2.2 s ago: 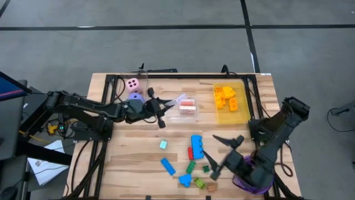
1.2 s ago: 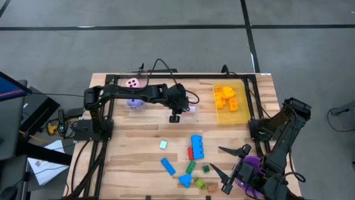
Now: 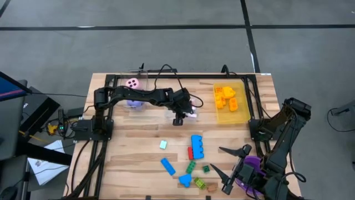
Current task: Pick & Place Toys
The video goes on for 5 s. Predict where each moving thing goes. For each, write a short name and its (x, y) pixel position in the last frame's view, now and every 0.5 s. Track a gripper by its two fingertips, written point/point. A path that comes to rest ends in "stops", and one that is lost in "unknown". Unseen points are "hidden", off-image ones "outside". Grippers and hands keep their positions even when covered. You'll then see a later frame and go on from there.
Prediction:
robot's left gripper: (188, 113)/(187, 117) (187, 102)/(187, 107) (172, 128)/(169, 135) (155, 132)/(153, 140) (158, 130)/(157, 138) stops
robot's right gripper: (211, 163)/(219, 147) (211, 164)/(220, 148) (211, 164)/(220, 148) (212, 163)/(220, 147) (213, 165)/(221, 149) (211, 181)/(212, 163) (210, 191)/(210, 177) (211, 197)/(211, 183) (211, 195)/(212, 181) (211, 194)/(212, 181) (212, 190)/(213, 182)

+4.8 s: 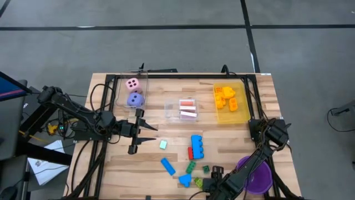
small brown block: hidden hidden hidden (213, 164) (209, 151) (207, 118) hidden hidden hidden hidden hidden
robot's right gripper: (212, 192)/(212, 181) (212, 189)/(212, 183) (214, 178)/(215, 173) (214, 171)/(215, 167) (210, 157)/(212, 152) (206, 119)/(209, 115) (214, 99)/(217, 96) (239, 106)/(242, 104) (245, 114)/(249, 111) stops

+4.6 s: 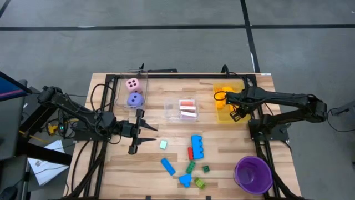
robot's left gripper: (158, 131)/(157, 139) (158, 131)/(157, 139) (158, 131)/(157, 139) (158, 131)/(157, 139) (158, 131)/(157, 139) (158, 130)/(157, 138) (162, 133)/(161, 141) (171, 128)/(170, 141) (175, 134)/(174, 148) (165, 140)/(164, 152) (166, 141)/(165, 152)
robot's right gripper: (244, 113)/(248, 110) (244, 113)/(248, 110) (242, 115)/(249, 110) (221, 112)/(227, 106) (211, 127)/(215, 119) (211, 129)/(216, 120) (211, 129)/(216, 120) (211, 130)/(216, 120) (212, 130)/(216, 121) stops

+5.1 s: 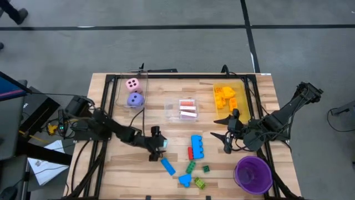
small mint block: (163, 144) (163, 145) (163, 145) (166, 147) (172, 151) (175, 154) (175, 158) (176, 158) (184, 151) (191, 144) (215, 117)
robot's left gripper: (166, 140)/(166, 151) (165, 142)/(164, 152) (164, 142)/(164, 151) (165, 142)/(164, 150) (175, 147)/(174, 155) (179, 151)/(176, 159) (178, 155)/(174, 163) (178, 155)/(174, 163) (179, 154)/(175, 162) (177, 144)/(174, 153) (169, 125)/(167, 136)
robot's right gripper: (211, 132)/(214, 122) (211, 134)/(213, 124) (211, 134)/(213, 124) (211, 134)/(213, 123) (195, 156)/(193, 144) (180, 170)/(177, 159) (175, 165)/(171, 154) (174, 161)/(172, 152) (175, 159)/(174, 157) (190, 144)/(190, 142) (214, 115)/(215, 113)

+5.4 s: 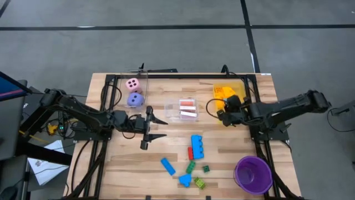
small mint block: (226, 102) hidden hidden hidden hidden hidden hidden (239, 118) stops
robot's left gripper: (168, 124)/(167, 135) (169, 125)/(167, 136) (169, 125)/(167, 136) (169, 125)/(167, 136) (169, 125)/(167, 136) (169, 125)/(167, 136) (169, 125)/(167, 136) (172, 139)/(169, 153) (171, 158)/(165, 170) stops
robot's right gripper: (225, 102)/(227, 101) (234, 108)/(236, 107) (240, 114)/(242, 113) (241, 115)/(243, 114) (238, 116)/(242, 114) (236, 114)/(240, 111) (222, 116)/(227, 111) (213, 132)/(217, 122) (213, 136)/(216, 125) stops

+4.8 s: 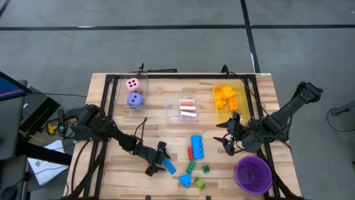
narrow blue brick: (169, 166) (169, 166) (170, 166) (177, 161) (184, 156) (189, 154) (194, 152) (198, 151) (199, 150) (208, 142) (221, 126)
robot's left gripper: (170, 159)/(165, 170) (169, 160)/(165, 168) (168, 161)/(166, 166) (171, 159)/(170, 164) (182, 153)/(180, 158) (190, 153)/(188, 158) (196, 149)/(193, 154) (196, 149)/(193, 154) (196, 149)/(193, 154) (196, 148)/(194, 153) (189, 158)/(185, 163)
robot's right gripper: (213, 137)/(216, 126) (214, 138)/(216, 127) (214, 138)/(216, 127) (211, 141)/(213, 129) (201, 151)/(201, 138) (200, 158)/(198, 145) (200, 159)/(198, 146) (198, 155)/(197, 147) (198, 150)/(198, 148) (207, 142)/(207, 141) (217, 125)/(218, 123)

